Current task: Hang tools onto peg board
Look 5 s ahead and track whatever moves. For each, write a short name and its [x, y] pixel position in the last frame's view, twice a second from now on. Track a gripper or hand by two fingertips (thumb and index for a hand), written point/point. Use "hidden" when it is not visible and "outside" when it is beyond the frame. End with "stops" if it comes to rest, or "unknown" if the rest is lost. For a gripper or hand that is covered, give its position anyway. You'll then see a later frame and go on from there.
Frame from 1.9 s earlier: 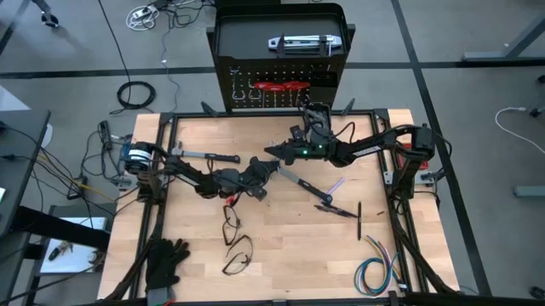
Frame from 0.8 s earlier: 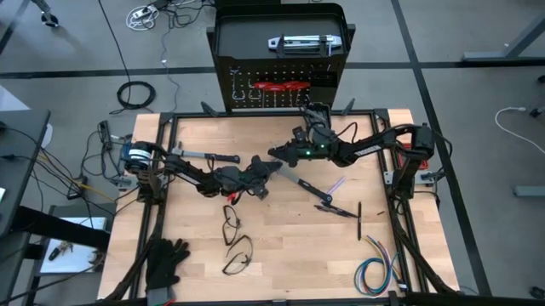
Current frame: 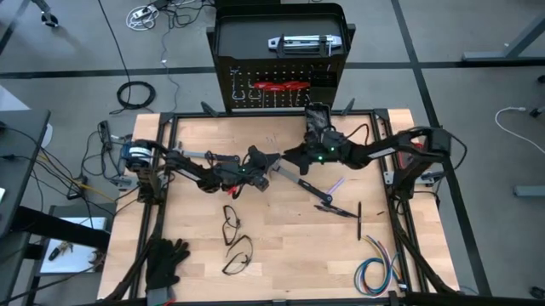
small silver wrench: [276, 147] [275, 143] [272, 142] [268, 141] [269, 145] [269, 146] [271, 144] [273, 140] [263, 120] [260, 99] [255, 85]
robot's left gripper: [279, 155]/[279, 155] [279, 151]/[279, 151] [275, 147]/[275, 147] [273, 144]/[273, 144] [274, 148]/[274, 148] [275, 149]/[275, 149] [274, 146]/[276, 153] [243, 129]/[251, 138] [238, 147]/[243, 156] stops
robot's right gripper: [282, 157]/[284, 153] [287, 151]/[291, 144] [278, 157]/[281, 149] [269, 157]/[272, 152] [268, 153]/[272, 148] [272, 150]/[272, 150] [274, 148]/[275, 148] [277, 145]/[278, 144] [266, 122]/[266, 122] [260, 101]/[260, 101] [259, 89]/[259, 89]

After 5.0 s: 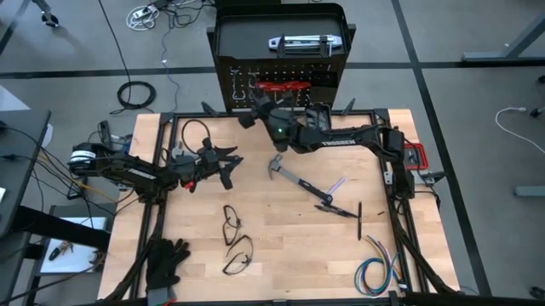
robot's right gripper: [259, 89]/[259, 89] [257, 87]/[257, 87] [259, 85]/[260, 85] [259, 82]/[260, 82] [259, 82]/[260, 82] [257, 82]/[258, 82] [259, 82]/[260, 82] [258, 78]/[259, 78] [260, 77]/[260, 77] [257, 80]/[259, 80] [247, 89]/[253, 87]

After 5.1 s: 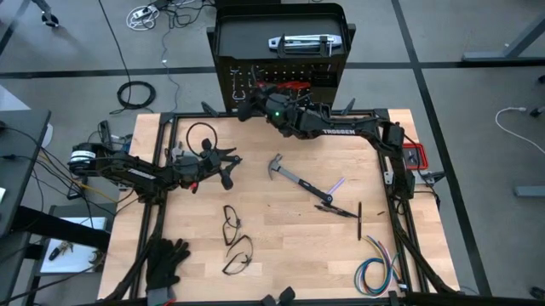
robot's left gripper: [237, 150]/[242, 159] [236, 151]/[242, 160] [237, 150]/[242, 160] [238, 156]/[242, 166] [243, 165]/[246, 175] [257, 131]/[262, 141] [264, 96]/[270, 105] [259, 89]/[262, 95] [255, 87]/[258, 93] stops
robot's right gripper: [246, 90]/[251, 88] [251, 93]/[256, 89] [256, 98]/[258, 92] [255, 123]/[257, 116] [278, 143]/[282, 137] [294, 144]/[298, 139] [298, 146]/[302, 141] [305, 141]/[308, 135] stops

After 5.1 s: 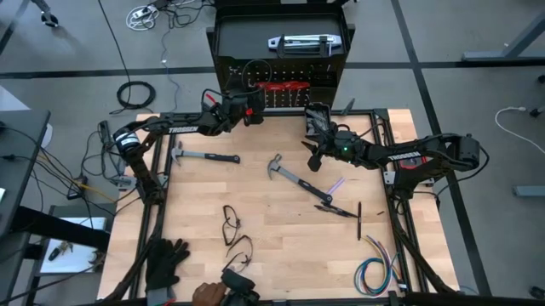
small silver wrench: [250, 83] [250, 83] [250, 83] [250, 83] [250, 82] [250, 82] [250, 82] [250, 99] [255, 128] [247, 131] [241, 132]
human hand: [225, 294]/[223, 284] [227, 296]/[225, 286] [225, 295]/[224, 284] [224, 291]/[223, 280] [225, 290]/[224, 280] [226, 297]/[223, 289] [227, 303]/[222, 297] outside outside outside outside
robot's left gripper: [257, 88]/[258, 90] [261, 89]/[262, 92] [257, 89]/[259, 91] [256, 87]/[256, 90] [257, 89]/[257, 90] [257, 88]/[257, 88] [257, 90]/[257, 90] [257, 100]/[257, 100] [246, 123]/[246, 123] [234, 127]/[234, 127] [234, 129]/[234, 129]
robot's right gripper: [302, 142]/[305, 137] [302, 142]/[305, 137] [302, 142]/[305, 137] [301, 142]/[304, 137] [302, 141]/[305, 136] [302, 141]/[305, 136] [302, 141]/[305, 136] [294, 140]/[298, 134] [274, 154]/[279, 147] [254, 143]/[258, 136] [255, 141]/[256, 138]

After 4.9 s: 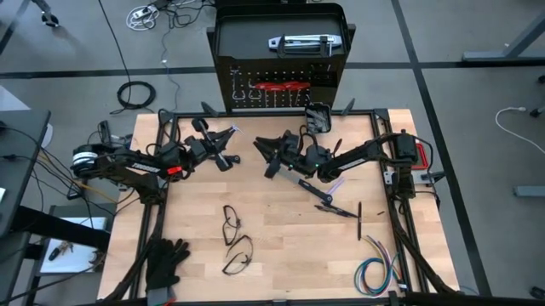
small silver wrench: [241, 133] [242, 132] [244, 132] [244, 132] [244, 131] [247, 128] [250, 119] [256, 95] [257, 91] stops
robot's left gripper: [234, 129]/[234, 129] [234, 127]/[234, 127] [233, 126]/[233, 126] [233, 126]/[233, 126] [234, 126]/[234, 126] [235, 124]/[240, 131] [234, 128]/[241, 137] [241, 144]/[246, 154] [240, 141]/[245, 152] [242, 145]/[246, 155] [243, 146]/[247, 157]
robot's right gripper: [255, 141]/[257, 137] [255, 141]/[256, 139] [254, 141]/[256, 138] [255, 140]/[255, 139] [256, 138]/[256, 138] [256, 137]/[257, 137] [257, 129]/[257, 129] [264, 102]/[264, 102] [258, 102]/[259, 102] [260, 96]/[260, 96] [261, 98]/[261, 98]

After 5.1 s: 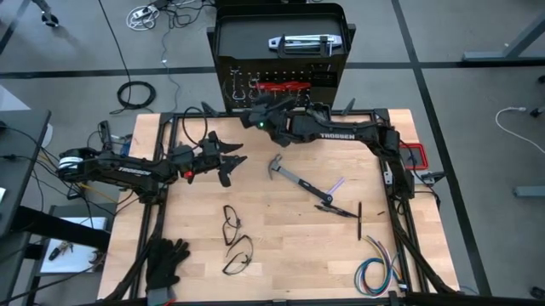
robot's right gripper: [262, 96]/[262, 96] [262, 92]/[263, 91] [264, 90]/[264, 90] [263, 89]/[264, 89] [264, 88]/[264, 88] [264, 90]/[264, 89] [264, 89]/[264, 89] [267, 86]/[268, 85] [268, 82]/[269, 82] [269, 80]/[269, 80] [263, 79]/[263, 78]

